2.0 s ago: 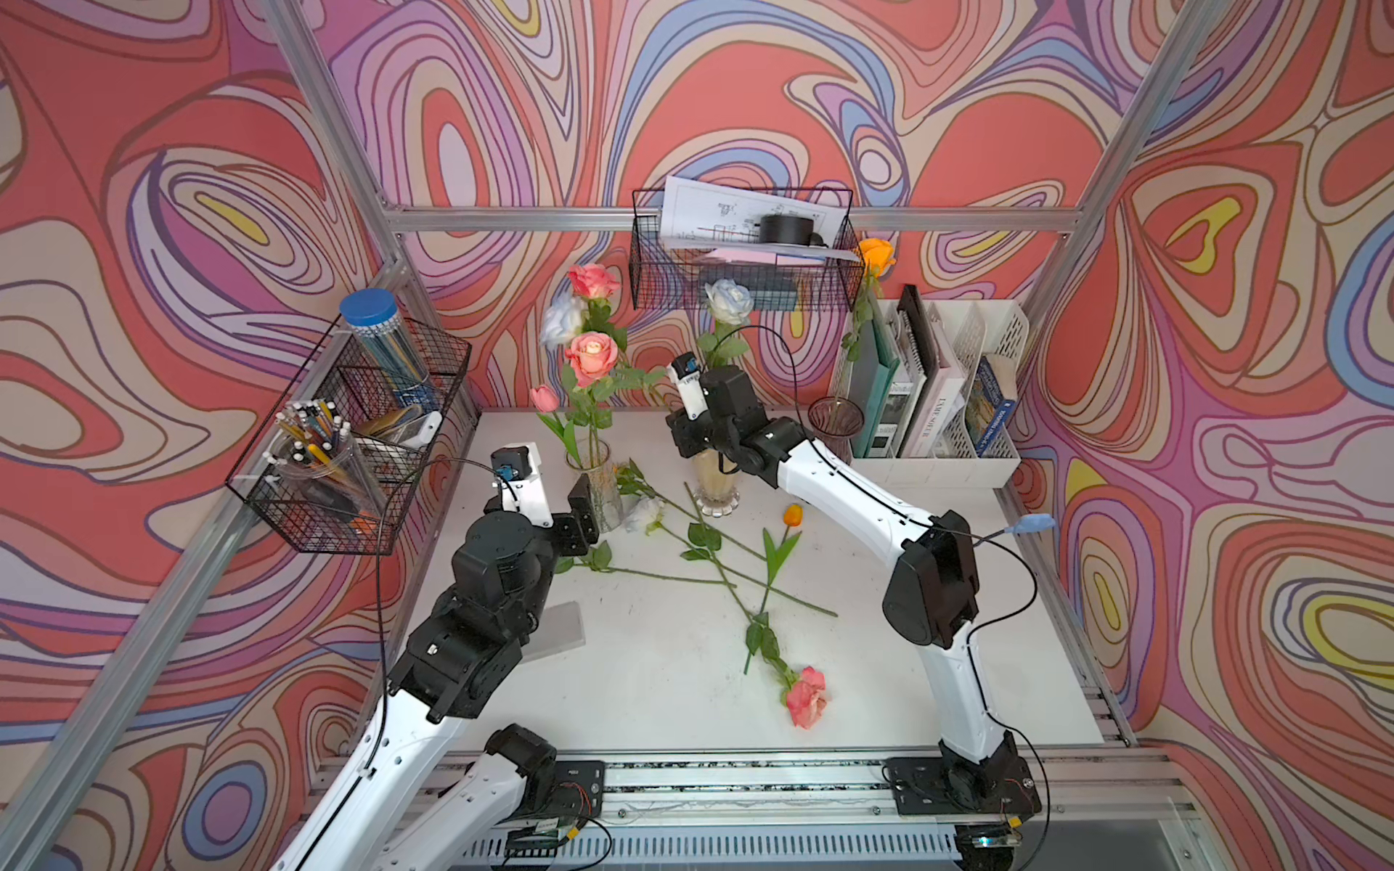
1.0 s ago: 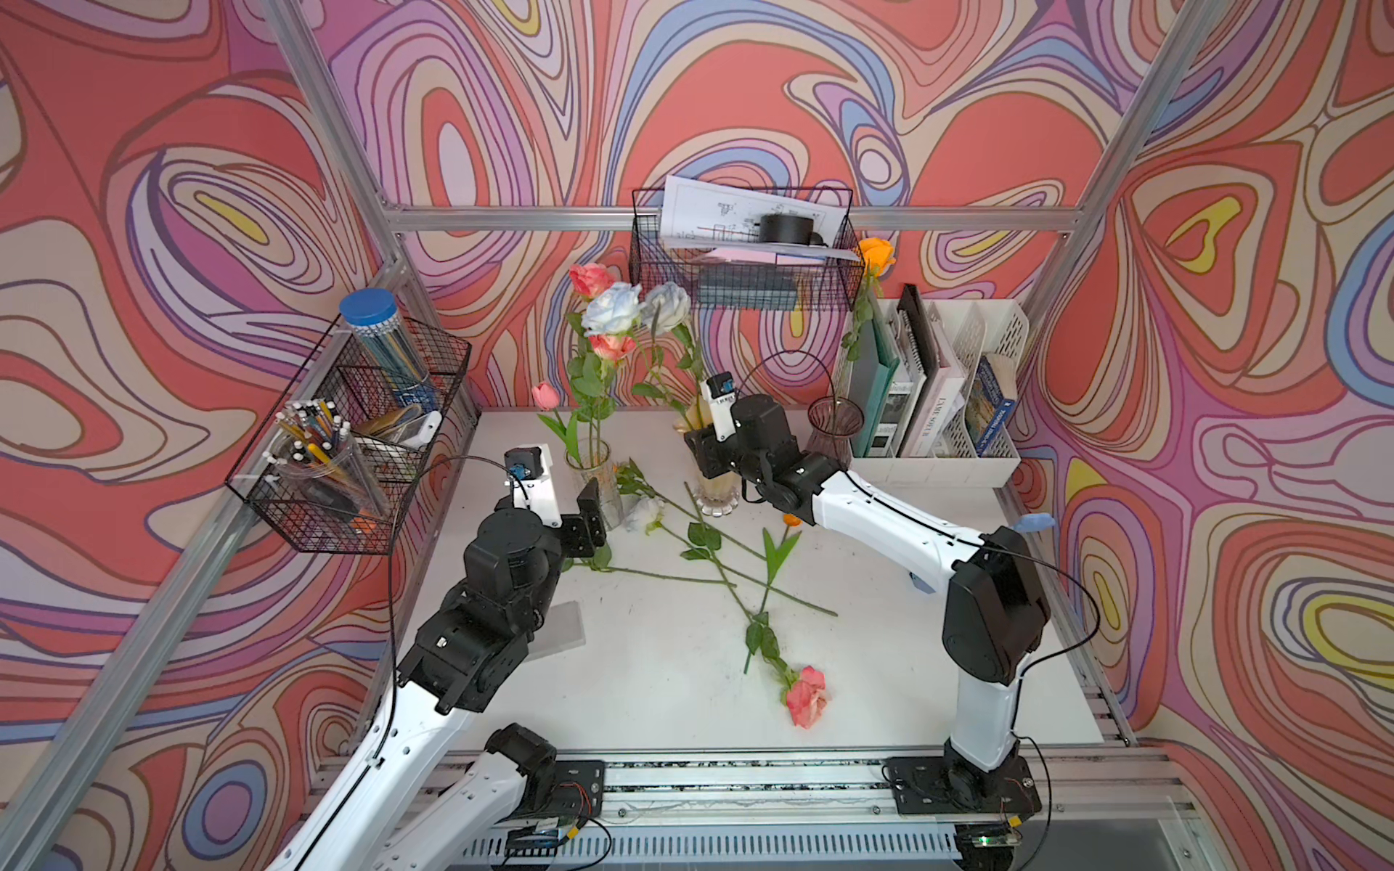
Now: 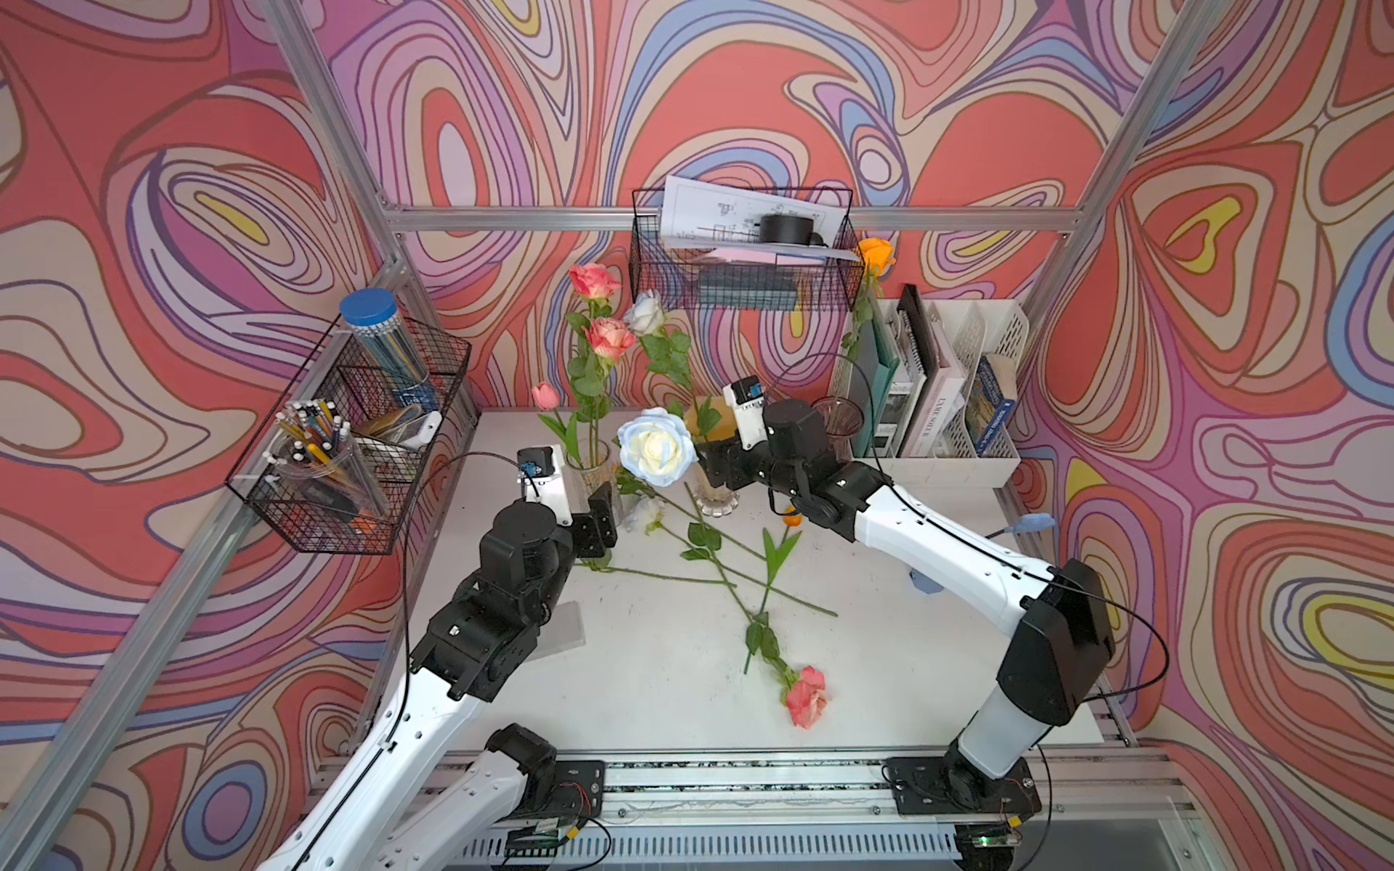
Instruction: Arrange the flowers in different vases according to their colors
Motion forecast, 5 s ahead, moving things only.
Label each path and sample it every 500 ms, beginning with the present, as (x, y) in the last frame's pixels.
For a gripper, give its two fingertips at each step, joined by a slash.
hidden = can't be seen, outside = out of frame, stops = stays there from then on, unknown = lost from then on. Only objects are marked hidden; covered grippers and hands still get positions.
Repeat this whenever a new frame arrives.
pink rose with long stem: (771, 645) (771, 645) (771, 645) (771, 645) (771, 645) (771, 645) (771, 645) (771, 645) (768, 645) (746, 651) (741, 651)
robot's left gripper: (559, 487)/(610, 485) (594, 537)/(638, 538) (662, 590)/(702, 608) (725, 585)/(762, 607) (726, 576)/(761, 593) (700, 587)/(733, 599) (720, 611)/(751, 615) (721, 612)/(749, 612) (722, 606)/(747, 605) (732, 604)/(740, 604) (733, 601)/(737, 601)
robot's right gripper: (696, 449)/(736, 434) (728, 496)/(769, 481) (787, 532)/(831, 525) (823, 555)/(865, 560) (823, 566)/(863, 571) (815, 569)/(853, 571) (815, 569)/(852, 570) (820, 575)/(858, 576) stops

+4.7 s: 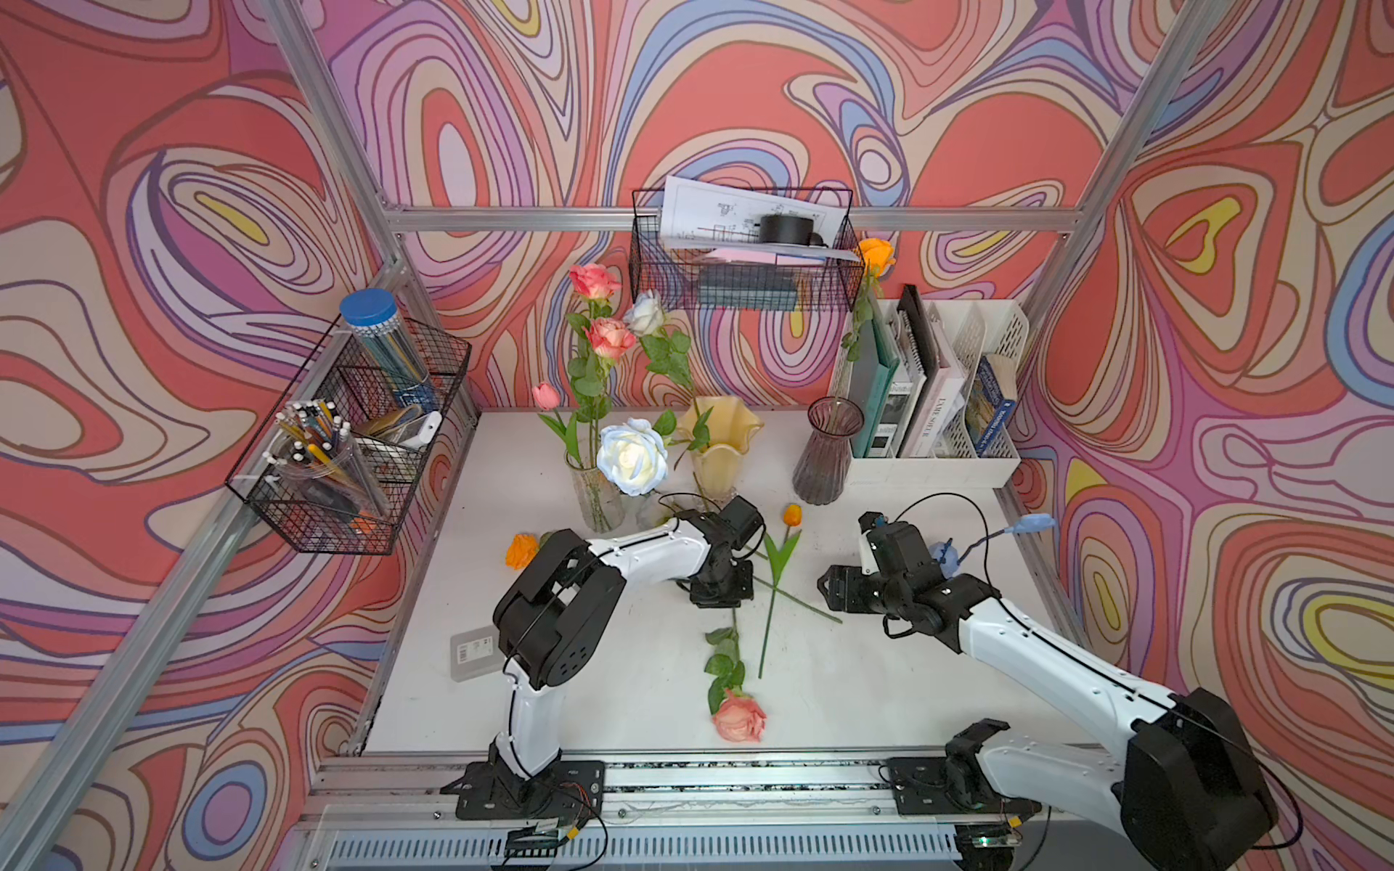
pink rose with long stem: (732, 655) (747, 648) (762, 641) (778, 634) (828, 576) (879, 518) (895, 446) (846, 363) (678, 288) (690, 279) (725, 294)
large open white rose: (654, 455) (653, 453) (652, 451) (651, 449) (644, 439) (637, 430) (640, 435) (651, 448) stops
robot's left gripper: (734, 604)/(738, 604) (736, 592)/(740, 592) (759, 579)/(763, 578) (775, 568)/(779, 568) (813, 557)/(816, 556) (836, 453)/(837, 450) (866, 369)/(866, 365) (748, 282)/(746, 278) (578, 295)/(575, 292) (547, 267)/(543, 265) (613, 240)/(608, 238)
robot's right gripper: (822, 584)/(860, 585) (822, 583)/(860, 584) (823, 581)/(861, 581) (820, 568)/(858, 566) (823, 523)/(864, 515) (822, 507)/(865, 494) (819, 507)/(861, 495) (816, 512)/(858, 500) (814, 515)/(856, 504) (804, 515)/(842, 503) (795, 467)/(827, 451)

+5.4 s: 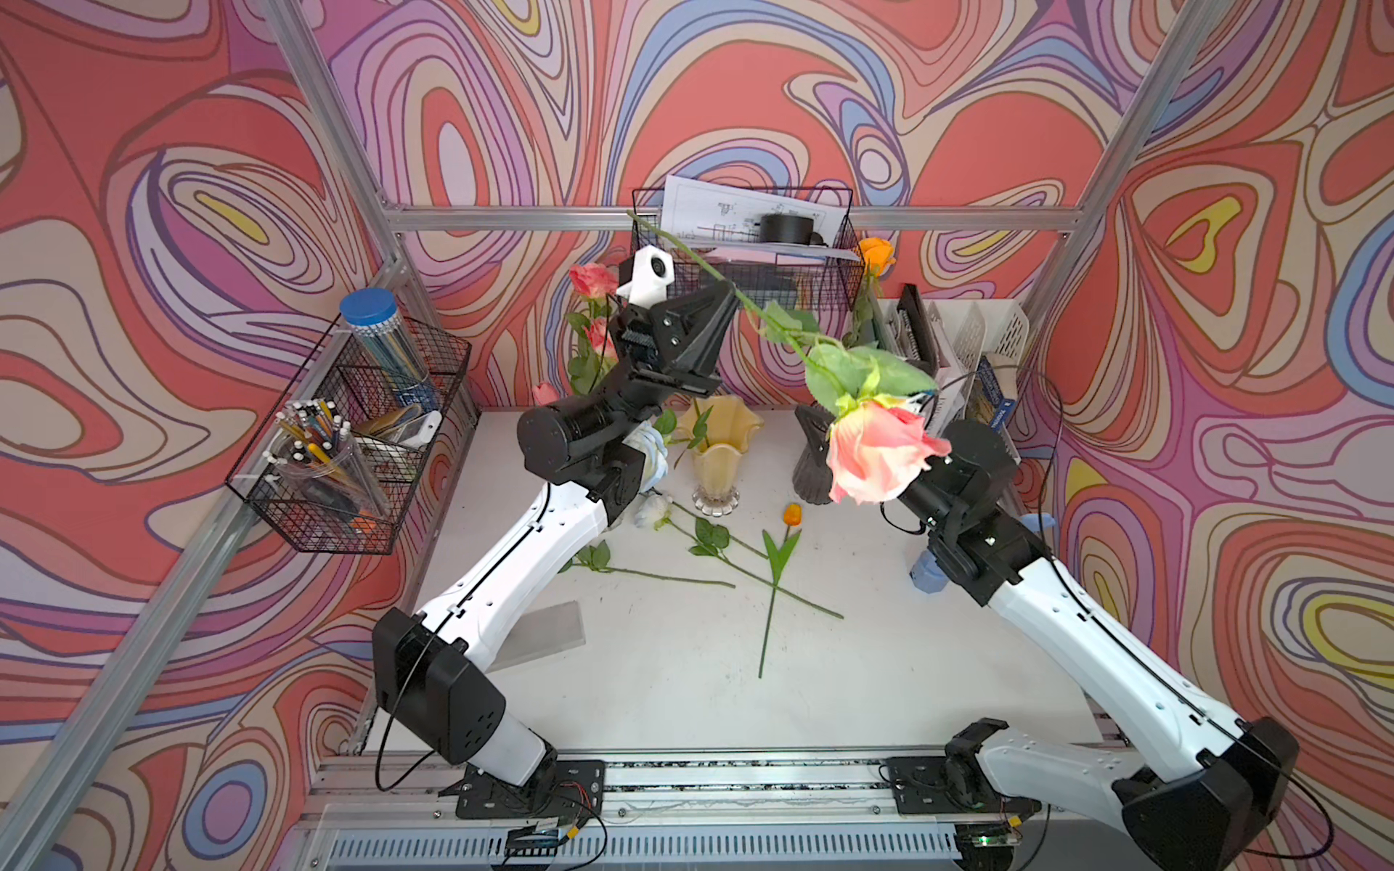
pink rose with long stem: (828, 383) (805, 569) (777, 648) (771, 664) (771, 664) (771, 663) (771, 662) (778, 663) (794, 664) (838, 658) (1030, 563)
robot's left gripper: (737, 293)/(732, 291) (751, 474)/(749, 472) (760, 553)/(761, 551) (760, 557)/(761, 555) (760, 557)/(761, 556) (761, 558)/(762, 556) (762, 558)/(762, 556) (761, 559)/(762, 557) (765, 551)/(768, 540) (717, 423)/(715, 393) (664, 320)/(653, 294)
robot's right gripper: (801, 408)/(844, 391) (807, 435)/(851, 394) (771, 445)/(803, 395) (764, 493)/(798, 437) (736, 518)/(752, 469) (738, 521)/(752, 480) (740, 521)/(747, 495) (737, 516)/(738, 513) (747, 510)/(748, 506) (793, 493)/(795, 489) (857, 404)/(861, 398)

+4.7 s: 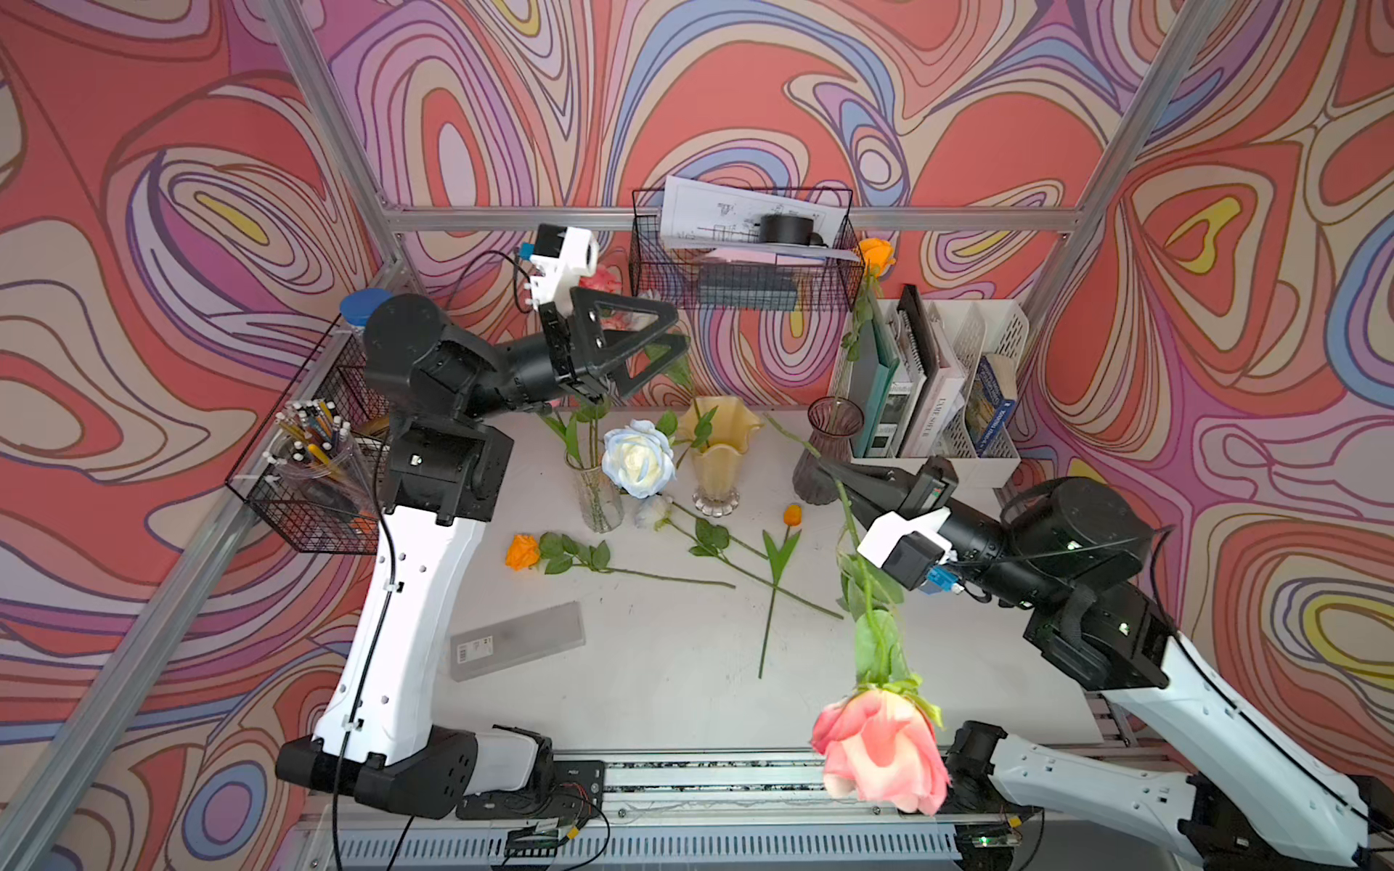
pink rose with long stem: (867, 653) (1172, 483) (870, 160) (683, 270) (461, 407) (384, 444) (430, 407) (469, 397) (502, 405) (533, 444) (540, 466)
large open white rose: (658, 457) (651, 455) (651, 455) (651, 455) (651, 455) (651, 455) (658, 450) (676, 449) (691, 448) (705, 445) (724, 448)
robot's left gripper: (686, 346)/(677, 317) (641, 326)/(634, 296) (511, 382)/(536, 355) (453, 493)/(495, 461) (455, 548)/(457, 546) (460, 572)/(463, 570) (464, 573)/(466, 571) (472, 576)/(474, 574) (474, 576)/(476, 574) (487, 571)/(489, 569) (515, 577)/(517, 576)
robot's right gripper: (815, 467)/(818, 462) (878, 340)/(882, 334) (724, 278)/(727, 275) (609, 306)/(612, 302) (486, 424)/(491, 420) (500, 420)/(504, 417) (552, 405)/(556, 403) (572, 398)/(575, 396) (558, 438)/(598, 413) (559, 441)/(616, 405) (585, 507)/(634, 465)

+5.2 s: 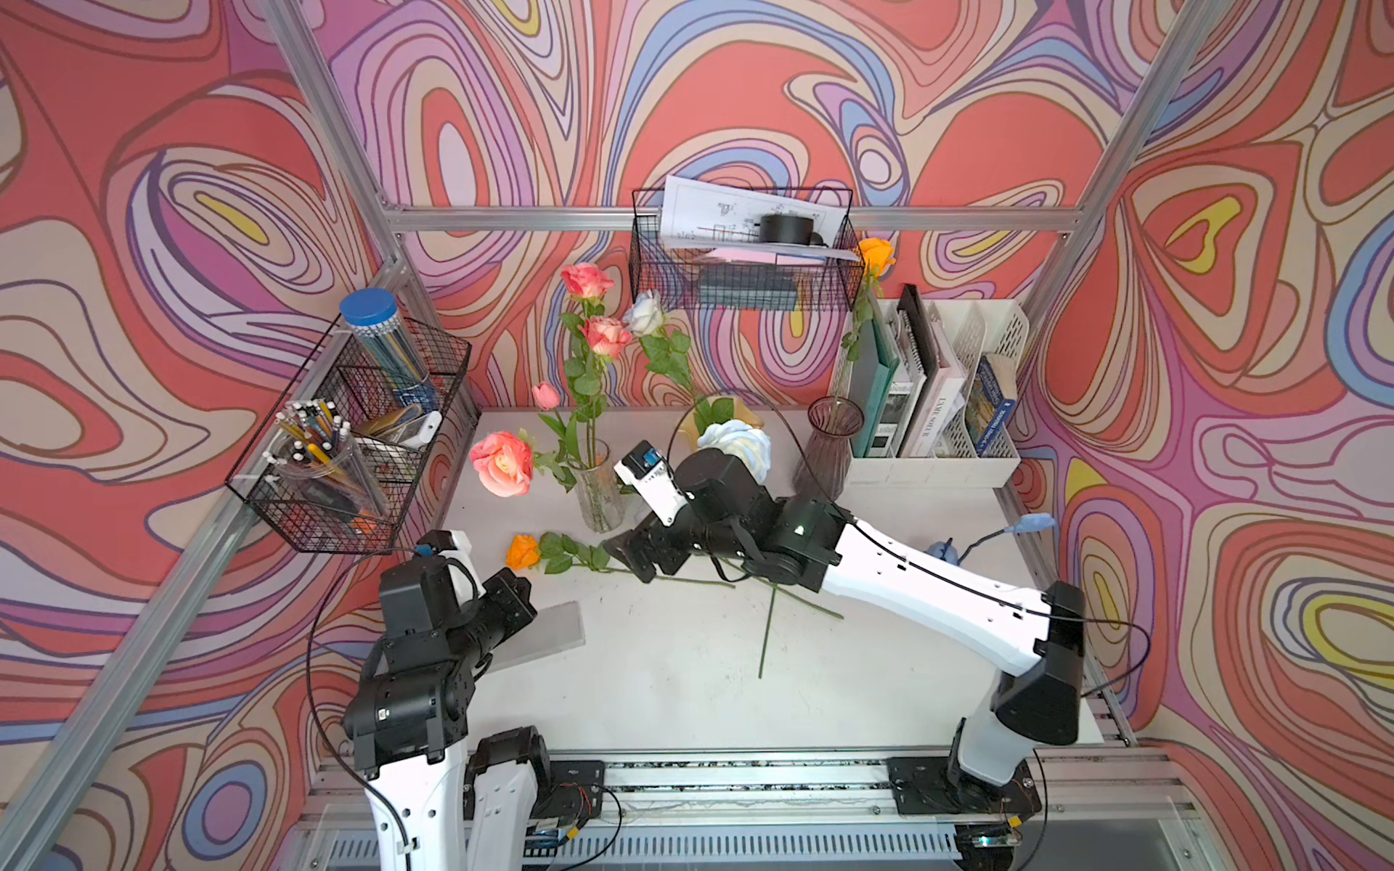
orange rose with long stem: (588, 560) (588, 560) (588, 560) (589, 560) (602, 561) (622, 563) (674, 571) (786, 538) (850, 349) (923, 273) (912, 280)
large open white rose: (728, 451) (658, 457) stops
robot's left gripper: (525, 583)/(528, 582) (533, 593)/(535, 591) (534, 591)/(536, 590) (534, 590)/(536, 589) (535, 590)/(537, 588) (538, 590)/(541, 589) (543, 592)/(545, 590) (546, 590)/(547, 589) (554, 589)/(556, 587) stops
robot's right gripper: (609, 545)/(651, 501) (650, 616)/(679, 580) (621, 604)/(647, 571) (621, 581)/(642, 554) (631, 579)/(634, 575) (663, 599)/(664, 597) (715, 604)/(716, 603) (827, 580)/(829, 579) (844, 425)/(846, 425) (893, 360)/(896, 360) (893, 322)/(895, 322)

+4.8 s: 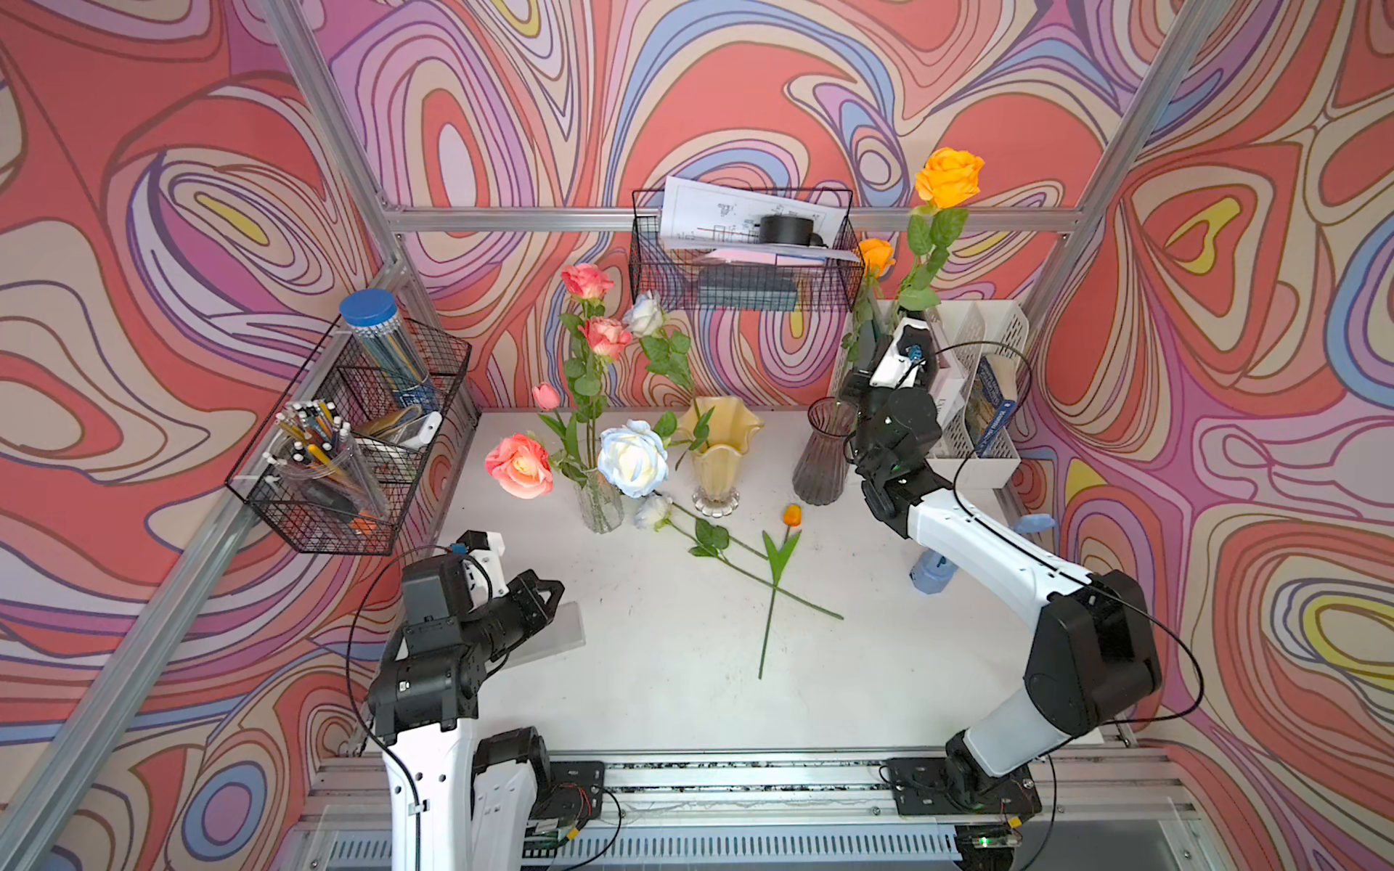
orange rose with long stem: (921, 263) (897, 305) (872, 347) (862, 365) stops
small white rose with long stem: (717, 547) (717, 547) (717, 547) (717, 547) (717, 547) (717, 547) (717, 547) (729, 545) (742, 543) (767, 471) (793, 345)
robot's left gripper: (560, 587)/(561, 585) (561, 586)/(563, 585) (566, 586)/(567, 585) (586, 598)/(588, 597) (587, 601)/(589, 600) (587, 601)/(589, 599) (591, 603)/(593, 602) (614, 620)/(615, 619) (634, 650)/(636, 649) (643, 659)/(645, 658) (650, 649)/(651, 648)
robot's right gripper: (885, 337)/(887, 338) (871, 339)/(873, 339) (834, 375)/(877, 381) (828, 431)/(866, 428) (741, 576)/(772, 560) (725, 575)/(749, 555) (726, 577)/(737, 567) (731, 571)/(732, 570) (749, 568)/(750, 567) (813, 560)/(814, 558) (788, 412)/(790, 411)

